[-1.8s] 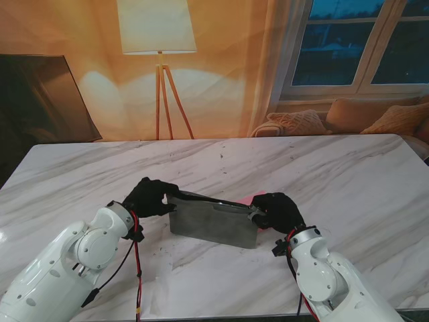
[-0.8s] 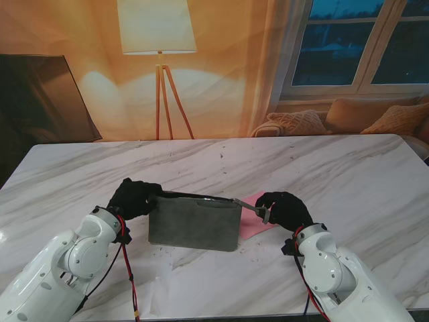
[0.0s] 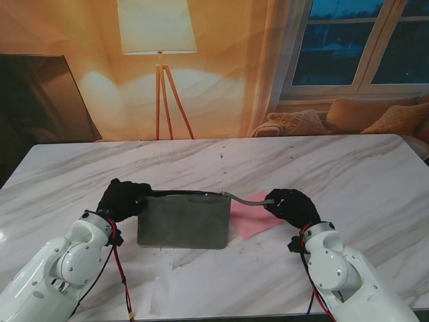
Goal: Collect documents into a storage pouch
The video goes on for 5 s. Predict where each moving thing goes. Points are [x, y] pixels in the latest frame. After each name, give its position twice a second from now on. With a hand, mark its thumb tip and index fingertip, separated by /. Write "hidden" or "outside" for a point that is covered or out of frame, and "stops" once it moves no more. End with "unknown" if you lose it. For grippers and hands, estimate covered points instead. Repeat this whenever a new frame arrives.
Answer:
grey zippered pouch: [184, 219] [178, 213] stops
pink paper documents: [254, 215] [254, 215] [254, 215] [254, 215] [254, 215] [253, 215] [252, 214] [250, 213] [247, 213] [242, 215] [241, 220]
left robot hand: [145, 203]/[151, 192] [140, 197]/[147, 187] [138, 195]/[146, 184] [139, 200]/[147, 190] [141, 202]/[149, 192] stops
right robot hand: [265, 206]/[266, 198] [271, 206]/[270, 200] [272, 206]/[276, 198] [272, 208]/[280, 201] [276, 213]/[284, 207] [274, 217]/[284, 211] [273, 216]/[281, 209] [271, 213]/[277, 206] [269, 209]/[273, 201] [265, 209]/[265, 200] [266, 208]/[263, 201]

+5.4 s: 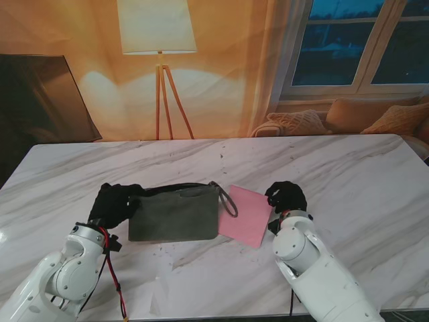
grey zippered pouch: [174, 213] [174, 213] [175, 211] [184, 207] [197, 203] [209, 199] [215, 201] [214, 203] stops
pink paper documents: [245, 215] [255, 195] [263, 178] [266, 164] [269, 157] [272, 149] [265, 150] [256, 158] [253, 157] [249, 158] [243, 164]
left robot hand: [138, 203]/[147, 193] [136, 203]/[144, 192] [139, 202]/[148, 192] [150, 189]/[159, 180] [163, 188]/[171, 179] [176, 187]/[184, 178] [182, 191]/[189, 183] [181, 196]/[189, 189] [180, 199]/[189, 192] [180, 202]/[189, 193] [181, 205]/[189, 196]
right robot hand: [269, 201]/[266, 195] [282, 184]/[278, 176] [291, 169]/[288, 162] [296, 154]/[292, 146] [299, 145]/[295, 138] [303, 137]/[298, 129] [294, 135]/[288, 127] [281, 138]/[274, 131] [276, 135]/[270, 129] [272, 136]/[265, 130] [264, 142]/[257, 136]

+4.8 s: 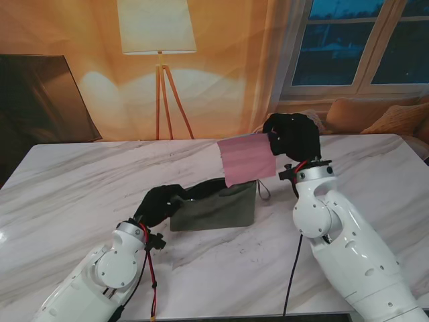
pink paper documents: [247, 159] [238, 169] [232, 179] [222, 190] [221, 193] [219, 195] [219, 198] [219, 199] [219, 197] stops
right robot hand: [269, 138]/[263, 131] [258, 146]/[251, 141] [247, 153]/[240, 150] [235, 162]/[227, 161] [229, 168]/[224, 165] [225, 174]/[221, 166] [221, 181]/[217, 164] [229, 183]/[224, 163] [230, 186]/[229, 169] [234, 184]/[231, 168] [238, 182]/[234, 167]

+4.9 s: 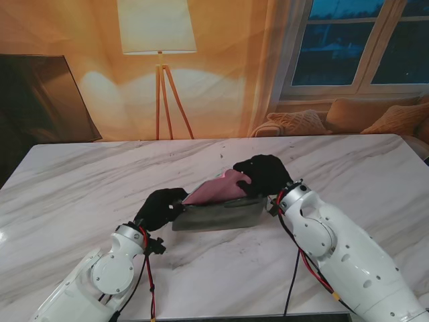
left robot hand: [183, 207]/[191, 198] [182, 207]/[192, 199] [182, 207]/[194, 200] [183, 210]/[190, 200] [184, 209]/[190, 193] [182, 209]/[189, 189] [183, 208]/[188, 188] [182, 208]/[186, 188] stops
right robot hand: [237, 183]/[234, 167] [241, 179]/[237, 164] [239, 182]/[235, 167] [238, 182]/[233, 166] [239, 184]/[235, 168] [237, 186]/[231, 170] [235, 189]/[228, 174] [237, 188]/[230, 171] [239, 187]/[233, 170] [236, 189]/[230, 171] [234, 192]/[227, 175]

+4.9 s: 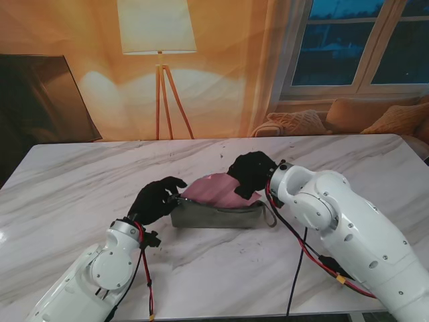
pink paper documents: [219, 195] [217, 200] [216, 199] [216, 197] [216, 196] [215, 198] [214, 203] [213, 205] [214, 204] [213, 207] [212, 208]
right robot hand: [235, 191]/[228, 173] [228, 197]/[221, 181] [224, 199]/[221, 180] [223, 193]/[221, 175] [224, 188]/[220, 172] [221, 191]/[216, 176] [218, 198]/[212, 184] [217, 202]/[210, 187] [219, 194]/[217, 187] [214, 196]/[212, 191] [213, 199]/[211, 191]

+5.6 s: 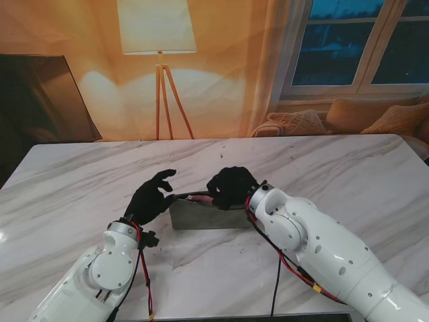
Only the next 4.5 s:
left robot hand: [175, 197]/[176, 172] [180, 200]/[184, 193] [180, 198]/[184, 194] [181, 199]/[185, 195] stops
right robot hand: [213, 203]/[210, 191] [211, 206]/[207, 193] [206, 206]/[202, 195] [202, 205]/[199, 195] [200, 206]/[195, 197] [207, 203]/[202, 194] [208, 201]/[202, 192] [206, 199]/[200, 191] [203, 207]/[191, 199] [203, 212]/[188, 202]

